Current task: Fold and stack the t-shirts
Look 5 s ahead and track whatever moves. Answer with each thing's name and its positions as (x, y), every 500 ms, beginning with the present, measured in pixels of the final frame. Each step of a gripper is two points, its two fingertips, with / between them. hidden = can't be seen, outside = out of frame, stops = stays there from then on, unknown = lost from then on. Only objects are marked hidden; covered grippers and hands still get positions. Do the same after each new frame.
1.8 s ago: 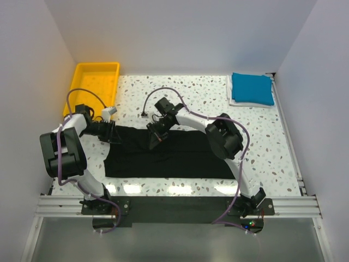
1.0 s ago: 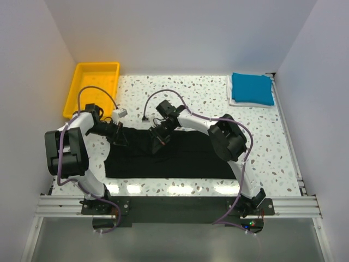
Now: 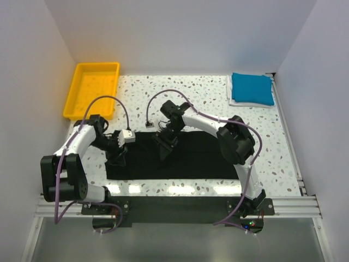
black t-shirt: (177, 156) (177, 156) (177, 156) (178, 154) (180, 153) (183, 149) (187, 139) (187, 138) (188, 137) (189, 135) (185, 135)
robot's left gripper: (125, 157)/(126, 164) (121, 134)/(127, 139) (119, 134)/(124, 137) (117, 132)/(119, 133) (130, 136)/(134, 140) (140, 128)/(142, 131) (153, 93)/(158, 97) (148, 111)/(153, 114) (146, 114)/(150, 117) (157, 97)/(162, 101) (147, 89)/(153, 93)
robot's right gripper: (161, 160)/(164, 155) (172, 146)/(176, 142) (216, 136)/(222, 134) (227, 139)/(232, 137) (229, 133)/(234, 130) (232, 139)/(236, 136) (234, 142)/(238, 138) (228, 153)/(229, 151) (218, 168)/(220, 164) (221, 160)/(222, 157) (211, 169)/(212, 167)

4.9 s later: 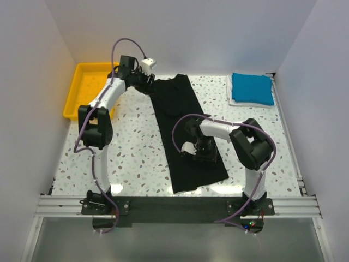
black t-shirt: (187, 134) (177, 137) (173, 137) (174, 134) (176, 129) stops
robot's left gripper: (149, 88)/(155, 92) (146, 112)/(151, 115) (154, 117)/(159, 120) (158, 113)/(163, 115) (157, 106)/(164, 109) (148, 77)/(154, 98) (148, 161)/(141, 175) (169, 176)/(165, 184) (170, 175)/(169, 179) (172, 177)/(172, 177) (177, 175)/(177, 176)
robot's right gripper: (214, 168)/(214, 165) (189, 178)/(190, 173) (187, 126)/(190, 123) (191, 115)/(195, 112) (191, 107)/(198, 103) (194, 89)/(204, 72) (204, 168)/(202, 158) (200, 170)/(199, 163) (201, 172)/(201, 165) stops

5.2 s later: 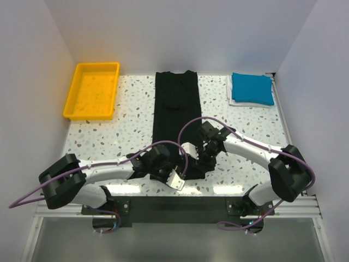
black t-shirt: (177, 127) (177, 127) (177, 127) (177, 127) (177, 126) (178, 122) (178, 117) (178, 111) (178, 109) stops
robot's left gripper: (178, 172)/(174, 180) (157, 167)/(154, 175) (153, 176)/(148, 183) (155, 178)/(154, 178) (156, 176)/(156, 176) (158, 159)/(158, 159) (160, 130)/(160, 130) (162, 112)/(162, 112) (161, 109)/(161, 112) (154, 109)/(155, 120) (161, 135)/(159, 145)
robot's right gripper: (203, 173)/(202, 166) (208, 178)/(205, 171) (207, 182)/(202, 174) (202, 176)/(202, 176) (203, 176)/(203, 176) (203, 162)/(203, 161) (201, 133)/(201, 133) (201, 115)/(201, 115) (201, 114)/(201, 112) (202, 121)/(204, 106) (199, 147)/(198, 137)

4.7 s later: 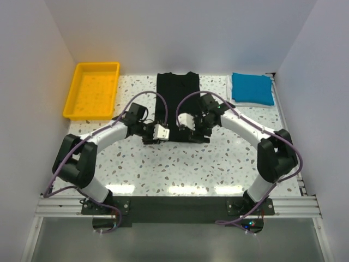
black t-shirt: (178, 108) (178, 108) (179, 108) (179, 108) (185, 133) (183, 131) (178, 163) (177, 170) stops
robot's left gripper: (161, 132)/(160, 142) (159, 136)/(158, 144) (160, 124)/(160, 125) (162, 132)/(162, 132) (164, 145)/(164, 145) (161, 122)/(161, 122) (157, 150)/(157, 152) (168, 146)/(166, 154) (176, 152)/(174, 161) (176, 160)/(176, 160) (177, 149)/(177, 149)
robot's right gripper: (199, 142)/(198, 129) (199, 145)/(198, 138) (200, 131)/(200, 131) (204, 131)/(204, 131) (212, 140)/(212, 140) (200, 122)/(200, 122) (202, 156)/(203, 154) (190, 143)/(191, 141) (179, 145)/(180, 144) (177, 150)/(179, 150) (177, 152)/(178, 151)

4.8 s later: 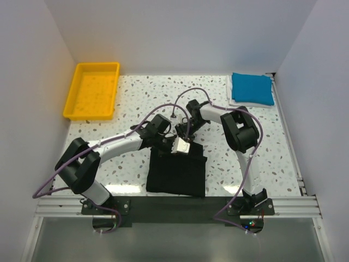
black t-shirt: (177, 170) (176, 168) (176, 167) (176, 165) (177, 163) (178, 159) (178, 159) (178, 158) (178, 152) (177, 142) (177, 137)
robot's left gripper: (177, 154)/(177, 154) (176, 146)/(176, 146) (176, 144)/(176, 144) (176, 140)/(176, 140) (172, 126)/(173, 139) (157, 117)/(161, 130) (155, 124)/(159, 133) (156, 133)/(158, 137) (155, 130)/(155, 130) (153, 117)/(155, 119) (160, 124)/(166, 133)
robot's right gripper: (177, 151)/(178, 151) (177, 152)/(178, 152) (178, 154)/(179, 154) (178, 154)/(179, 154) (180, 147)/(182, 145) (186, 125)/(190, 120) (200, 141)/(204, 136) (204, 144)/(204, 143) (204, 134)/(204, 134) (199, 118)/(203, 115) (185, 128)/(194, 122)

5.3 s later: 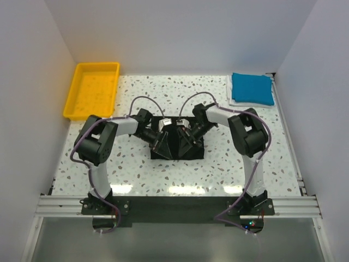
black t-shirt: (177, 138) (179, 138) (180, 137) (182, 133) (182, 132) (182, 132) (182, 132) (182, 131) (182, 131) (184, 128) (192, 113)
robot's left gripper: (168, 155)/(171, 158) (156, 152)/(159, 150) (163, 120)/(168, 121) (159, 113)/(165, 115) (176, 97)/(179, 113) (202, 149)/(201, 156) (206, 149)/(206, 150) (204, 143)/(204, 143) (207, 142)/(207, 142) (207, 138)/(207, 138) (195, 130)/(199, 148)
robot's right gripper: (179, 155)/(187, 156) (192, 148)/(198, 152) (187, 117)/(194, 120) (190, 106)/(197, 110) (210, 100)/(223, 100) (224, 124)/(236, 131) (222, 127)/(233, 135) (208, 133)/(216, 143) (199, 124)/(206, 135) (199, 125)/(200, 126) (207, 99)/(208, 99)

